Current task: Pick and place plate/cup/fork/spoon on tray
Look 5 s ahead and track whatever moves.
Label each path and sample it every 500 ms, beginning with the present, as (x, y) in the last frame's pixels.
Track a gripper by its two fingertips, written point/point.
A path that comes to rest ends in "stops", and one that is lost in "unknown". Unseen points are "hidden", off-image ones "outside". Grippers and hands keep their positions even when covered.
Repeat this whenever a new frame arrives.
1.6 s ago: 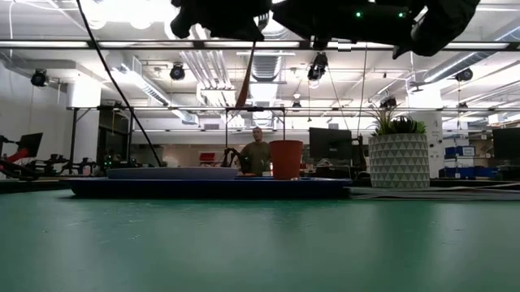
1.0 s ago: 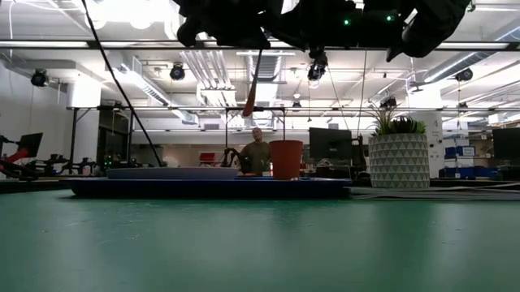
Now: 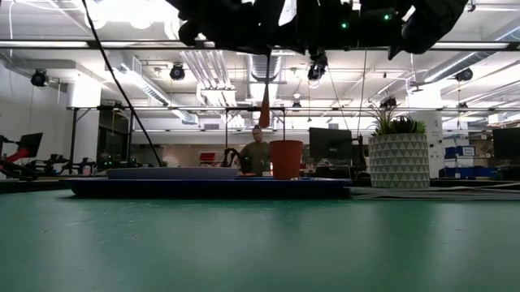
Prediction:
fork with orange handle: (267, 78) (276, 74) (284, 70) (289, 68) (289, 69) (285, 72) (276, 77) (281, 114) (286, 124) (300, 81) (299, 66)
robot's left gripper: (260, 49)/(263, 48) (256, 54)/(264, 54) (274, 61)/(286, 58) (283, 52)/(295, 48) (288, 51)/(290, 50) (289, 52)/(289, 52) (278, 68)/(278, 68) (282, 105)/(282, 105) (284, 119)/(284, 119) (297, 46)/(297, 46) (296, 40)/(296, 40)
robot's right gripper: (264, 37)/(264, 37) (282, 41)/(282, 41) (288, 32)/(288, 32) (288, 30)/(288, 30) (289, 34)/(289, 34) (290, 36)/(290, 38) (305, 39)/(311, 46) (341, 38)/(344, 44) (344, 42)/(348, 47) (337, 22)/(336, 30) (300, 31)/(301, 45)

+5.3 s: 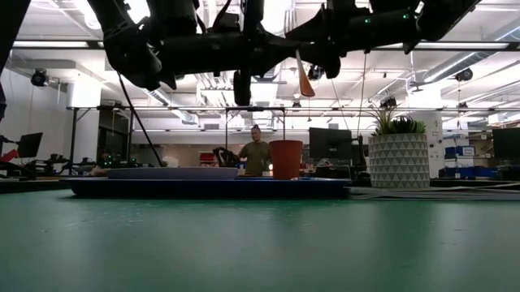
fork with orange handle: (299, 57) (297, 63) (296, 71) (285, 102) (281, 116) (279, 118) (273, 118) (267, 118) (267, 135) (267, 152) (267, 158)
robot's left gripper: (294, 43)/(294, 43) (292, 50)/(292, 50) (291, 57)/(291, 57) (274, 94)/(274, 94) (273, 98)/(273, 98) (273, 99)/(273, 99) (261, 97)/(263, 91) (248, 81)/(250, 68) (221, 36)/(221, 22) (217, 28)/(217, 15) (217, 29)/(217, 15)
robot's right gripper: (286, 38)/(287, 52) (284, 43)/(284, 45) (279, 53)/(279, 53) (271, 87)/(272, 89) (262, 94)/(263, 109) (254, 91)/(254, 92) (253, 92)/(253, 92) (256, 98)/(256, 98) (256, 127)/(256, 128) (256, 134)/(257, 137) (255, 134)/(258, 141)

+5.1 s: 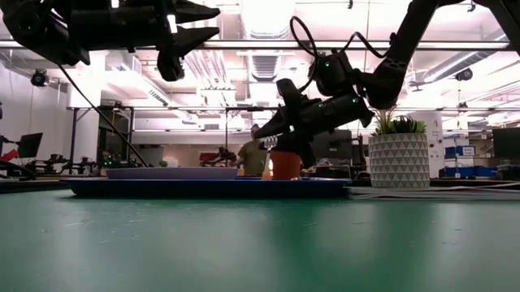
fork with orange handle: (267, 159) (266, 161) (265, 163) (265, 164) (267, 166) (269, 170) (268, 170) (267, 171) (267, 173) (265, 182) (265, 182)
robot's right gripper: (256, 136)/(259, 144) (251, 140)/(257, 150) (251, 142)/(258, 152) (253, 145)/(260, 155) (256, 149)/(263, 159) (261, 156)/(269, 165) (263, 158)/(271, 166) (264, 159)/(273, 166) (264, 160)/(273, 166) (261, 156)/(270, 163) (261, 142)/(267, 152)

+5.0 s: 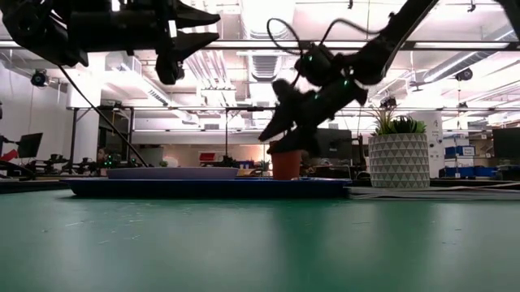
metal spoon: (299, 180) (299, 180) (299, 180) (299, 180) (299, 180) (302, 180) (288, 174) (287, 176) stops
robot's left gripper: (217, 34)/(217, 21) (216, 32)/(216, 21) (200, 7)/outside outside outside outside outside outside outside stops
robot's right gripper: (261, 142)/(267, 152) (294, 154)/(300, 159) (290, 155)/(296, 157) (303, 175)/(310, 176) (301, 184)/(309, 184) (302, 191)/(306, 191) (291, 178)/(291, 178) (289, 179)/(289, 179) (292, 188)/(292, 188) (292, 188)/(293, 188) (291, 183)/(300, 184)

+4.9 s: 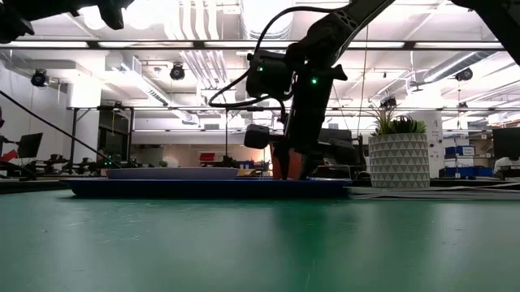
robot's left gripper: outside outside (144, 18)/(134, 8) (128, 37)/(121, 32) (118, 34)/(110, 30) (122, 44)/(114, 40) (125, 58)/(118, 54) (128, 72)/(121, 69) (129, 87)/(122, 84) (129, 100)/(122, 98) (129, 111)/(121, 110)
robot's right gripper: (288, 187)/(296, 188) (285, 136)/(291, 137) (297, 102)/(297, 102) (352, 80)/(352, 80) (384, 66)/(383, 67) (400, 52)/(399, 53) (444, 7)/(444, 7) (419, 28)/(419, 28) stops

